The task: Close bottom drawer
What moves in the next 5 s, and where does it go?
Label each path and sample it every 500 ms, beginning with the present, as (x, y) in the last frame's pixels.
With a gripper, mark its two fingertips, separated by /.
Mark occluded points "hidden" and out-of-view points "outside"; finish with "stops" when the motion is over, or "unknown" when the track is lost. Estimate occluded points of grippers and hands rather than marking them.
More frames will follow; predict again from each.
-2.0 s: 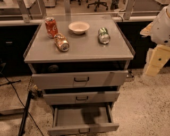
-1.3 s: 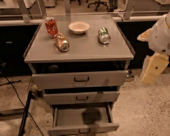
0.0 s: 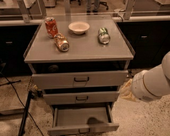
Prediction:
robot gripper: (120, 92)/(120, 96) (119, 96)/(118, 100) (116, 106)/(116, 109) (114, 117)/(114, 121) (112, 124)/(112, 127) (110, 128)/(111, 131) (109, 129)/(109, 132) (106, 131)/(106, 134) (103, 132)/(103, 134) (101, 133)/(102, 135) (101, 135)/(101, 135)

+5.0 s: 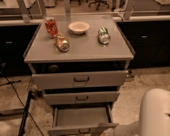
grey drawer with black handle: (83, 120) (83, 120) (83, 120) (83, 120) (83, 120) (83, 120) (83, 120) (83, 118) (83, 117) stops
robot gripper: (101, 135)/(101, 135) (101, 135)/(101, 135) (103, 135)/(104, 135) outside outside (101, 135)/(101, 135) (98, 135)/(98, 135) (96, 131)/(96, 132) (96, 129)/(96, 131) (95, 127)/(95, 129) (95, 124)/(95, 126)

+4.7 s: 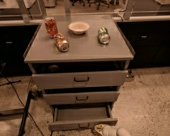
grey drawer with black handle: (83, 117) (83, 115) (83, 114) (83, 113) (83, 112) (83, 110) (83, 109) stops
robot gripper: (95, 126)/(95, 128) (95, 123)/(95, 124) (96, 120)/(95, 122) (96, 119)/(95, 120) (95, 117)/(94, 118) (93, 115)/(92, 117) (90, 114)/(89, 115) (89, 114)/(88, 116) (91, 118)/(91, 121) (91, 120)/(91, 124) (91, 122)/(91, 127)

